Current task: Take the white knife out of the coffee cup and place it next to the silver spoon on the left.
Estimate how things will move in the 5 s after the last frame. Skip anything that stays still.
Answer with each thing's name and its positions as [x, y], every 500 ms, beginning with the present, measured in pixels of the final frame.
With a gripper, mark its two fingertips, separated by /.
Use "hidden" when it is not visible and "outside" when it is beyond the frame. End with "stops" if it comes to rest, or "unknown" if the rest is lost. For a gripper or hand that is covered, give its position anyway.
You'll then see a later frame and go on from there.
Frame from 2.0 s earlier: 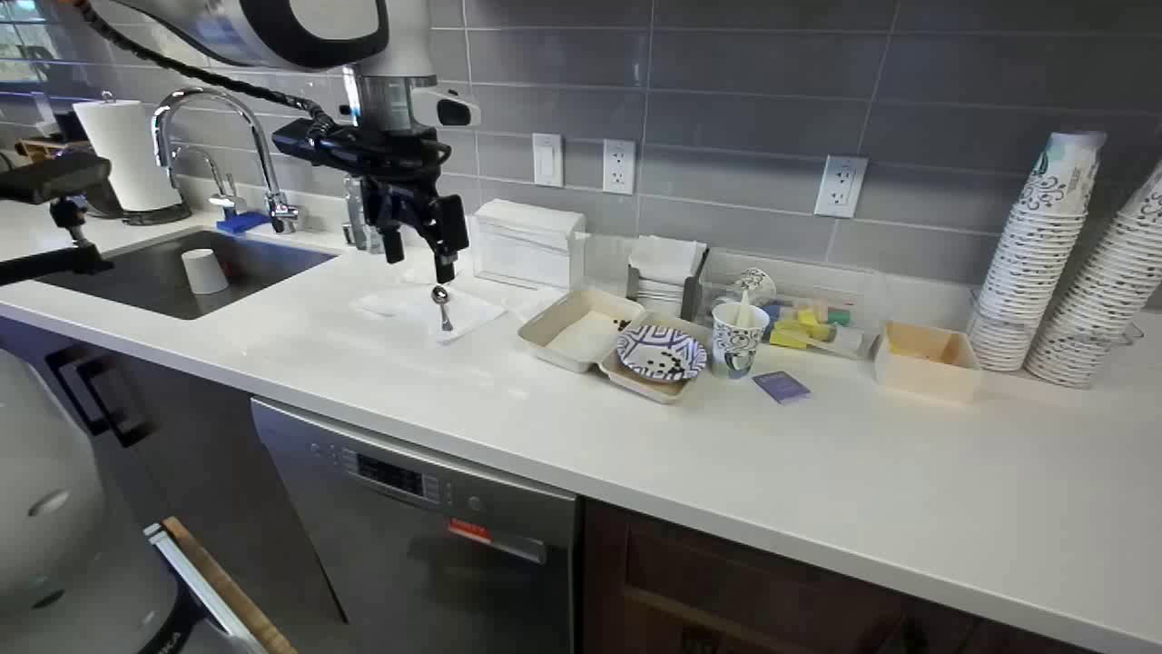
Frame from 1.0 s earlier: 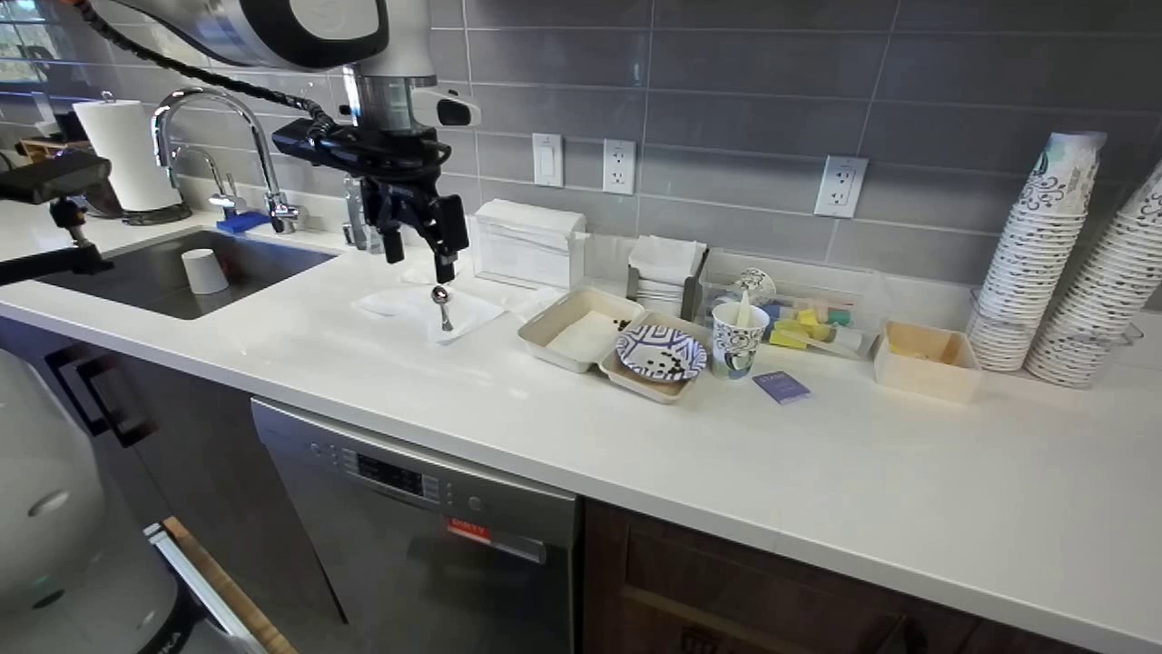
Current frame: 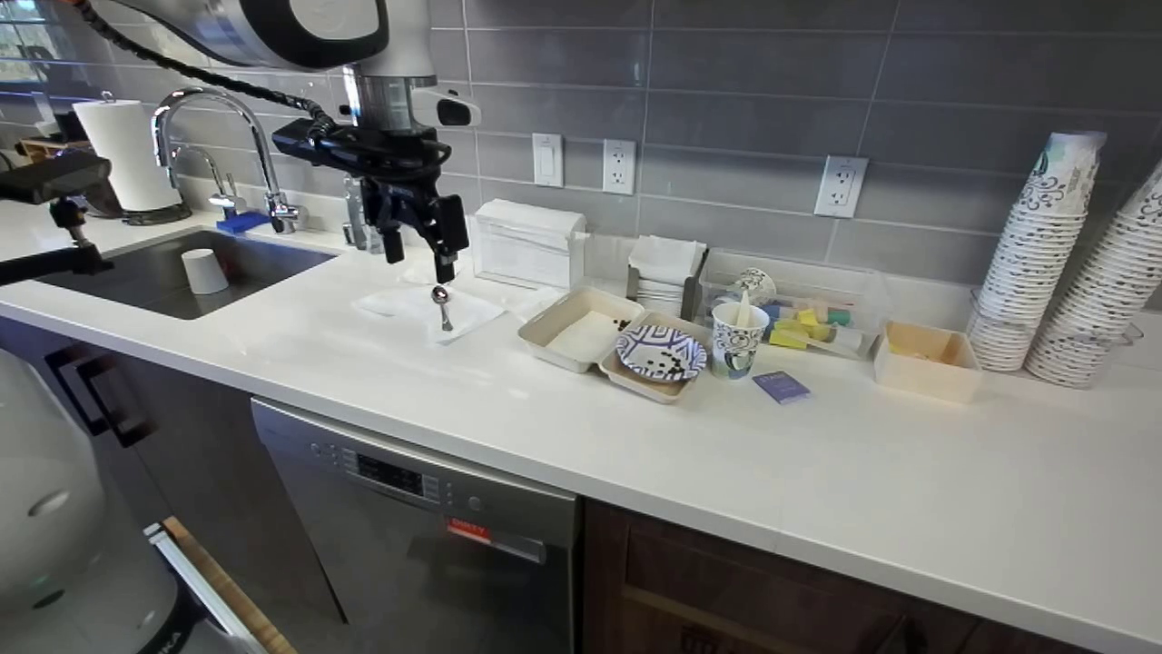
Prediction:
gripper: [447, 281]/[400, 264] [447, 281]/[400, 264] [464, 272]/[420, 253] [580, 248]/[541, 232] [677, 253]/[642, 249] [708, 247]/[681, 246] [724, 254]/[700, 253] [736, 259]/[712, 259] [738, 257]/[713, 257] [749, 258]/[728, 260] [756, 273]/[738, 275]

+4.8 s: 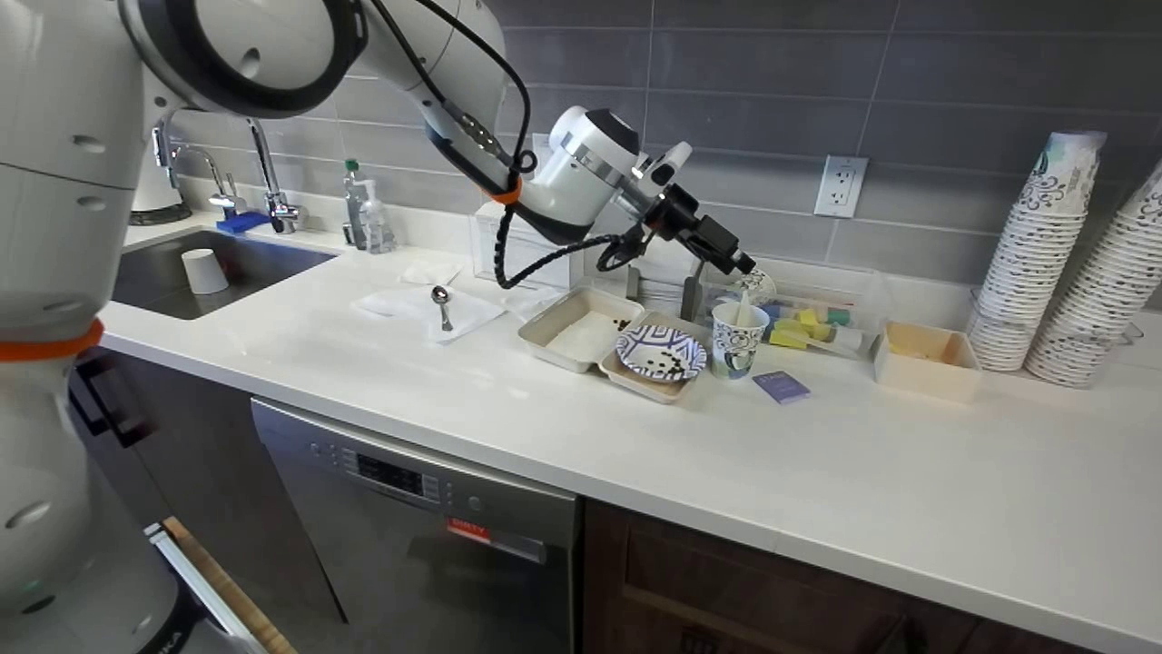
white plastic knife: [741, 327] [741, 327] [741, 327] [741, 327] [741, 327] [742, 327] [744, 328] [749, 324] [752, 303] [745, 275] [712, 264]
gripper: [751, 267]/[732, 269] [764, 283]/[751, 284] [759, 286]/[750, 286] [752, 287]/[744, 287] [754, 292]/[749, 292] [753, 292]/[753, 292] [763, 293]/[755, 294] [761, 289]/[761, 290] [757, 259]/[756, 259] [750, 231]/[750, 232] [700, 216]/[699, 217]

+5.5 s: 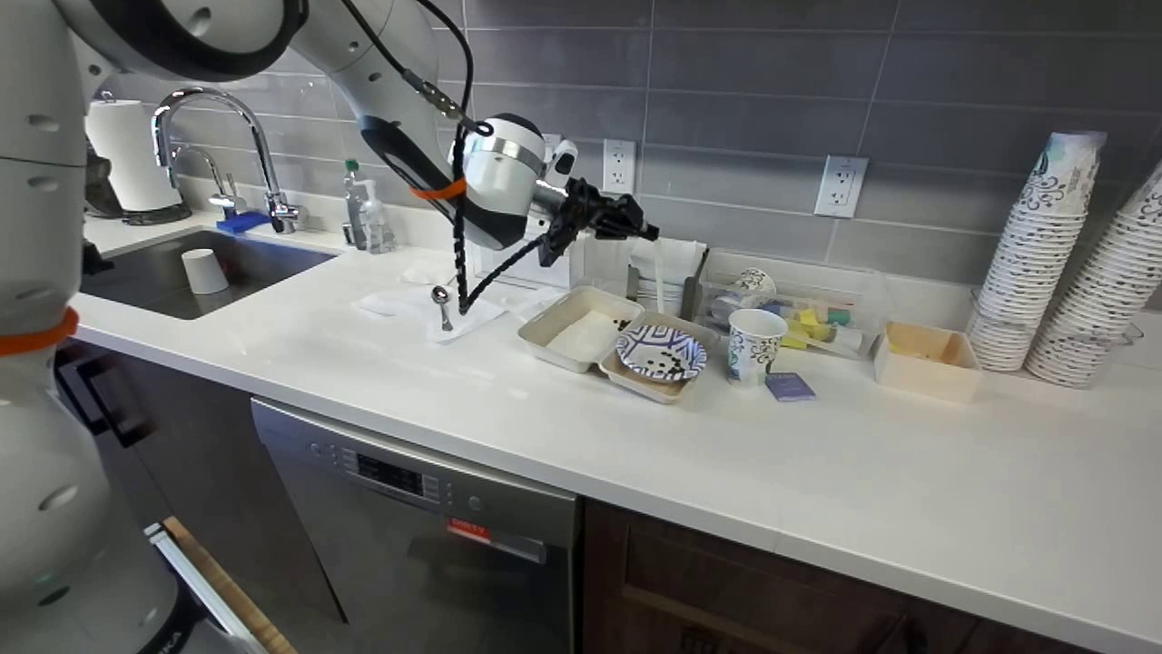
white plastic knife: [659, 276] [616, 272] [534, 272] [485, 284] [477, 287] [461, 295] [456, 300] [459, 304] stops
gripper: [656, 233]/[655, 234] [618, 233]/[617, 233] [529, 233]/[528, 234] [480, 251]/[479, 252] [476, 254]/[475, 254] [460, 262]/[459, 262] [456, 269]/[454, 270] [460, 273]/[459, 273] [457, 276]/[455, 276] [454, 276]/[444, 281] [438, 253]/[408, 269]

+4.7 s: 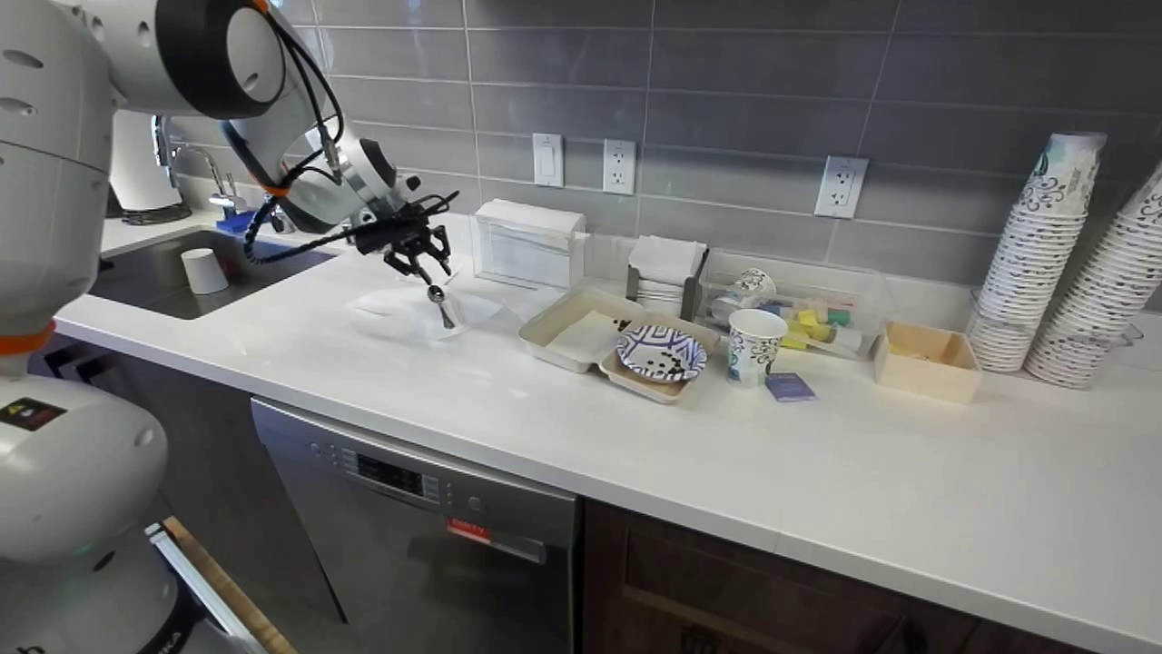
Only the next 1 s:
gripper: [451, 272]/[434, 281] [435, 240]/[399, 259] [435, 226]/[393, 231]

